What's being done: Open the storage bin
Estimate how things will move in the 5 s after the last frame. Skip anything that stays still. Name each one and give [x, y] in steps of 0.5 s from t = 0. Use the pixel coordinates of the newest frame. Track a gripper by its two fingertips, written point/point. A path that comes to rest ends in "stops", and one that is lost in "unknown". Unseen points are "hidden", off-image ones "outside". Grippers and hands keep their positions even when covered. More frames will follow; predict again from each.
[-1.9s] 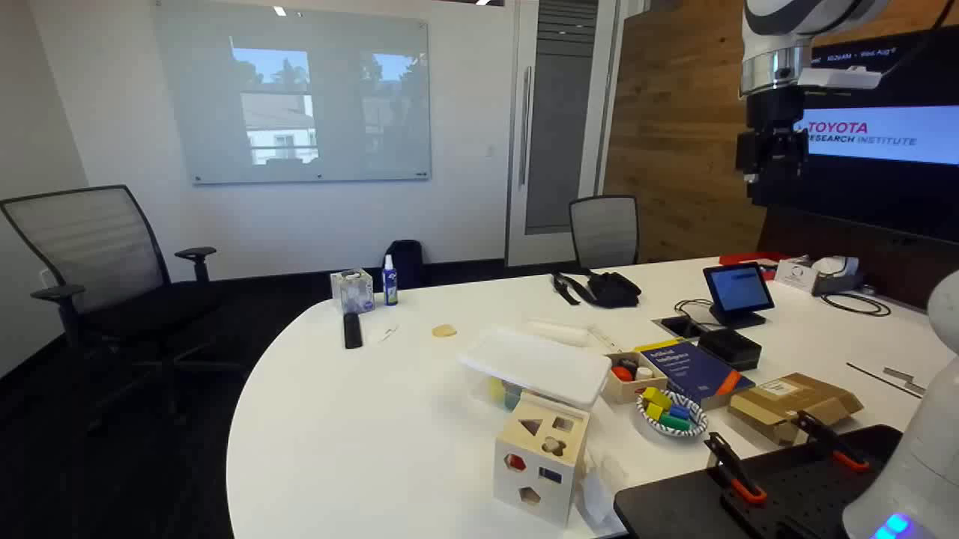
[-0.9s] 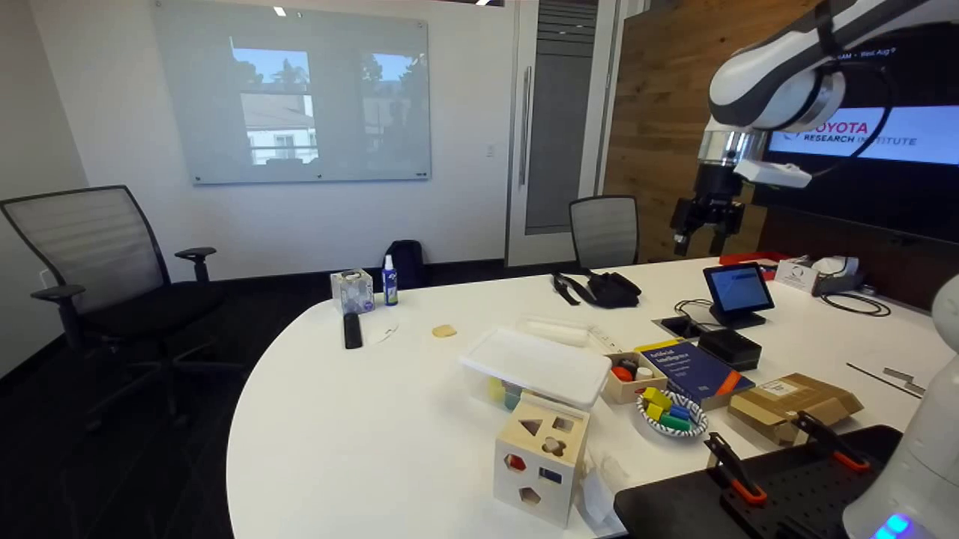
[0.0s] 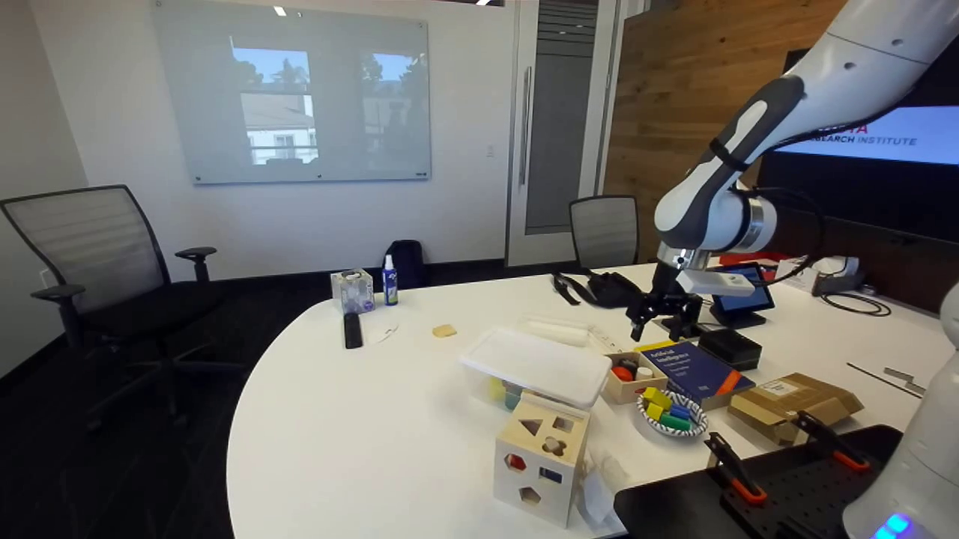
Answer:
gripper: [671, 339]/[636, 339] [651, 363]/[617, 360] [633, 364]/[602, 356] [628, 375]/[599, 365] [620, 386]/[591, 374] [607, 387]/[579, 376] [600, 388]/[576, 378] [594, 387]/[579, 380] [591, 386]/[580, 383] [603, 381]/[592, 378] [626, 381]/[614, 377]

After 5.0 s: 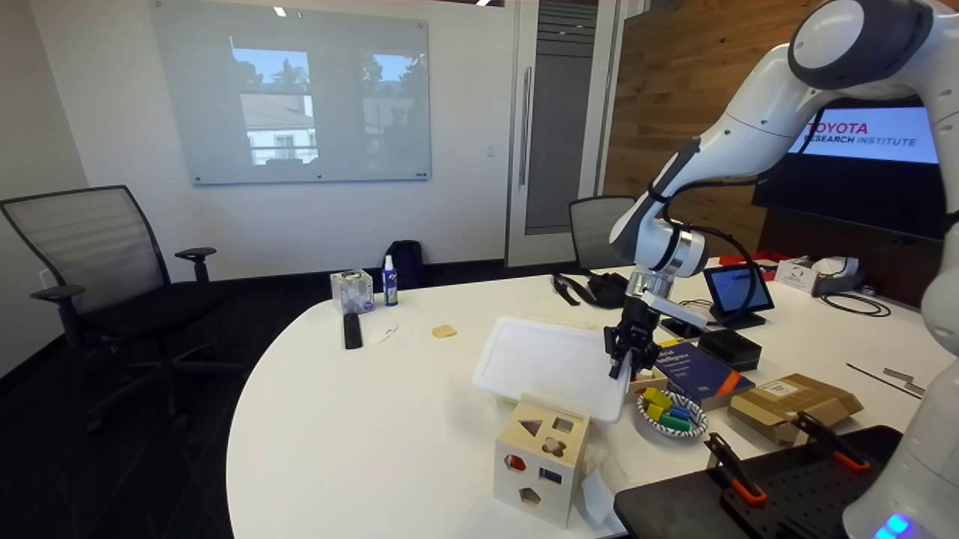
white plastic bin lid: [551, 368] [545, 368] [539, 367] [533, 367] [528, 367] [517, 360] [513, 355] [517, 358] stops
clear plastic storage bin: [541, 382] [538, 384] [535, 387] [530, 387] [525, 387] [517, 381] [515, 377] [520, 381] stops
gripper: [626, 381]/[614, 377] [621, 378]/[609, 374] [614, 369]/[602, 366] [616, 374]/[604, 371] [610, 376]/[598, 373] [585, 370]/[574, 366] [581, 367]/[570, 361] [588, 365]/[577, 358] [598, 369]/[586, 363] [603, 373]/[573, 360] [597, 373]/[565, 364]

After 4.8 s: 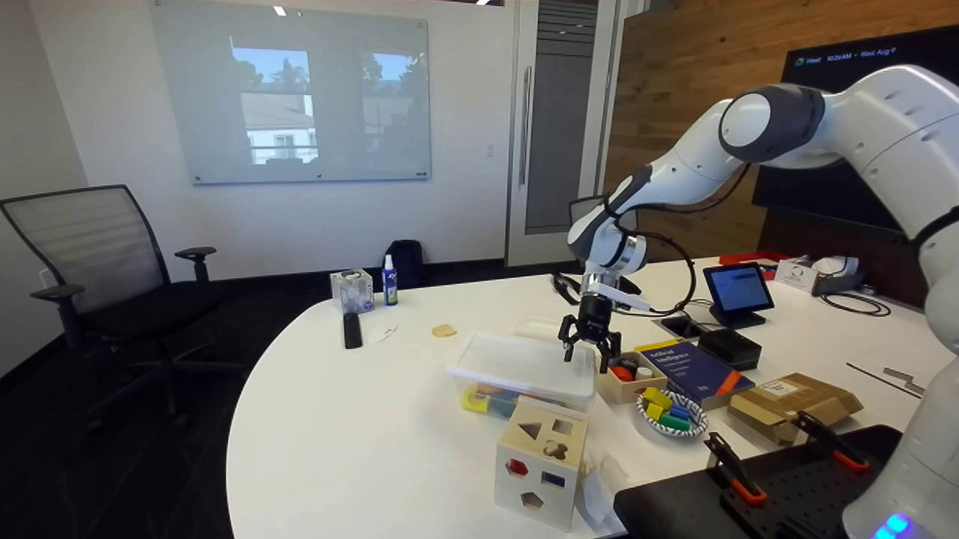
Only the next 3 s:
white plastic bin lid: [523, 365] [509, 363] [495, 361] [482, 359] [471, 357] stops
gripper: [601, 373]/[569, 362] [590, 370]/[559, 363] [575, 371]/[544, 364] [555, 366]/[526, 360] [542, 363]/[514, 356] [538, 362]/[510, 355] [550, 367]/[522, 362]

